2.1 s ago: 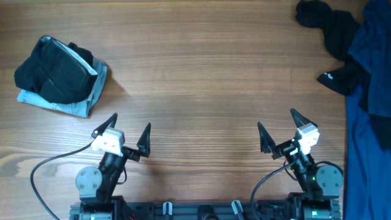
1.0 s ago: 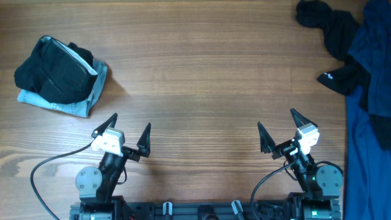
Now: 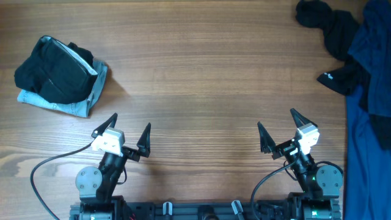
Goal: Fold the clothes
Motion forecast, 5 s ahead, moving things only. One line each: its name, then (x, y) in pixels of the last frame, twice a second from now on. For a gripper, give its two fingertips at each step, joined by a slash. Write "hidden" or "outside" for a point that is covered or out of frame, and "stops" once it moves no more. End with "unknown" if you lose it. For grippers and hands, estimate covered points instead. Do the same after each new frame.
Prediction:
dark blue shorts: (378, 56) (378, 56) (378, 56) (378, 56) (378, 56) (378, 56) (378, 56) (377, 55) (354, 50) (290, 41) (260, 52)
robot's left gripper: (117, 114)/(148, 123) (117, 114)/(148, 123) (126, 115)/(155, 128) (113, 102)/(144, 114) (117, 72)/(144, 66) (122, 77)/(146, 70) (121, 81)/(147, 73) (121, 81)/(147, 73) (120, 77)/(146, 70) (98, 69)/(133, 69) (96, 74)/(131, 75)
robot's right gripper: (260, 123)/(290, 110) (260, 123)/(290, 110) (261, 122)/(289, 109) (266, 118)/(292, 101) (260, 70)/(285, 75) (335, 10)/(362, 24) (345, 38)/(367, 52) (360, 56)/(362, 57) (372, 5)/(372, 5) (271, 5)/(271, 5) outside

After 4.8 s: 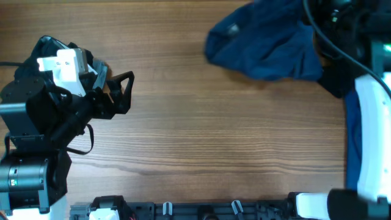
dark blue shorts: (269, 40) (250, 65) (232, 90) (222, 99) (217, 98) (212, 96) (211, 92) (208, 88) (205, 85) stops
robot's left gripper: (96, 74)/(131, 75) (96, 75)/(132, 76) (100, 84)/(134, 83) (146, 101)/(167, 95) (177, 109)/(177, 109) (160, 91)/(160, 91) (157, 88)/(158, 88) (153, 86)/(154, 86) (153, 85)/(154, 85) stops
robot's right gripper: outside (227, 46)/(229, 45) (215, 52)/(239, 48) (257, 47)/(286, 53) (257, 60)/(286, 65) (253, 87)/(270, 90) (262, 94)/(264, 95) (274, 51)/(295, 58) (233, 103)/(256, 102) (252, 94)/(256, 94) (270, 72)/(270, 72)

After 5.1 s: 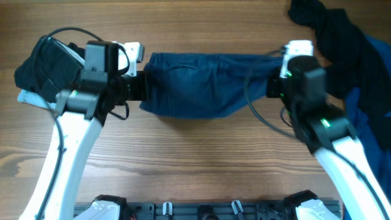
dark blue shorts: (206, 82) (171, 119) (189, 121) (205, 116) (204, 93) (192, 73) (192, 73) (192, 73) (196, 74) (200, 75) (204, 76)
robot's left gripper: (151, 81)/(151, 81) (111, 94)/(111, 94) (136, 58)/(136, 58) (154, 71)/(154, 71) (147, 38)/(147, 38) (115, 42)/(145, 39) (116, 81)/(142, 77) (118, 87)/(145, 81) (117, 84)/(147, 78) (126, 97)/(151, 91) (146, 111)/(147, 111)
robot's right gripper: (282, 66)/(283, 66) (344, 66)/(345, 66) (323, 53)/(323, 53) (354, 68)/(354, 68) (323, 40)/(323, 40) (251, 22)/(282, 23) (256, 80)/(282, 83) (233, 132)/(245, 132) (287, 83)/(287, 83) (272, 83)/(291, 87) (260, 111)/(280, 119)

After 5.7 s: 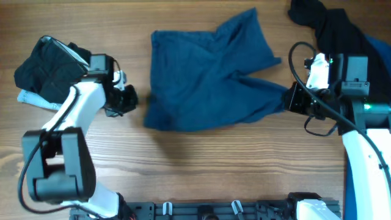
dark blue shorts: (210, 77) (213, 81) (213, 80) (209, 98) (206, 102) (203, 101) (200, 100) (196, 100) (192, 99) (194, 93) (195, 93)
robot's left gripper: (136, 107)/(136, 107) (145, 119)/(160, 114) (157, 125)/(157, 125) (131, 95)/(131, 95) (127, 87)/(127, 87) (127, 92)/(127, 92) (120, 84)/(120, 84) (116, 83)/(116, 83) (115, 82)/(115, 82) (115, 82)/(115, 82) (111, 82)/(111, 82)
robot's right gripper: (283, 96)/(283, 96) (278, 91)/(279, 91) (279, 90)/(279, 91) (283, 105)/(283, 105) (271, 80)/(271, 80) (270, 86)/(271, 86) (270, 96)/(271, 97) (264, 98)/(279, 101) (252, 98)/(267, 103) (257, 79)/(258, 79) (274, 85)/(275, 85)

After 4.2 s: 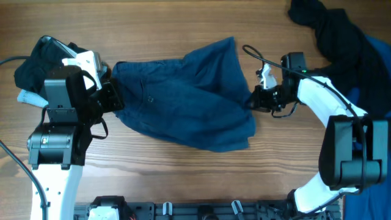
dark blue shorts: (191, 99) (195, 89) (195, 95) (195, 99) (195, 100) (195, 100) (195, 94) (191, 95) (191, 95) (194, 93) (189, 99)
robot's left gripper: (115, 82)/(115, 82) (113, 79)/(113, 79) (110, 81)/(110, 81) (107, 102)/(133, 94) (121, 116)/(132, 113) (129, 108)/(129, 108) (120, 78)/(120, 78) (120, 80)/(120, 80) (120, 80)/(120, 80) (120, 80)/(120, 80) (109, 80)/(109, 80)
robot's right gripper: (244, 105)/(244, 105) (272, 75)/(272, 75) (272, 91)/(272, 91) (254, 74)/(269, 79) (255, 99)/(271, 105) (255, 101)/(271, 107) (252, 112)/(263, 115) (238, 125)/(251, 127) (243, 123)/(253, 125) (250, 113)/(250, 113) (303, 90)/(304, 90)

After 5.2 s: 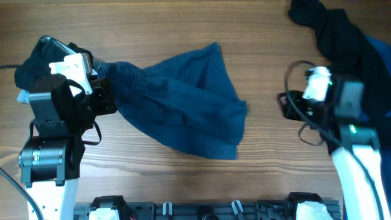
dark blue shorts: (185, 103) (183, 104) (182, 104) (182, 104) (182, 104) (181, 106) (180, 111) (180, 111) (180, 111) (190, 105) (198, 101)
robot's left gripper: (108, 80)/(108, 80) (111, 80)/(111, 80) (111, 80)/(111, 80) (111, 80)/(111, 80) (111, 80)/(112, 80) (111, 80)/(112, 80) (112, 79)/(113, 79) (111, 80)/(114, 79) (111, 80)/(114, 79) (106, 91)/(124, 88) (130, 134)/(144, 127)
robot's right gripper: (277, 96)/(285, 98) (233, 135)/(246, 137) (223, 140)/(239, 140) (231, 129)/(245, 130) (234, 131)/(234, 131) (258, 96)/(258, 96) (274, 102)/(284, 104) (234, 133)/(248, 136) (231, 136)/(231, 136) (262, 101)/(262, 101) (269, 99)/(269, 99)

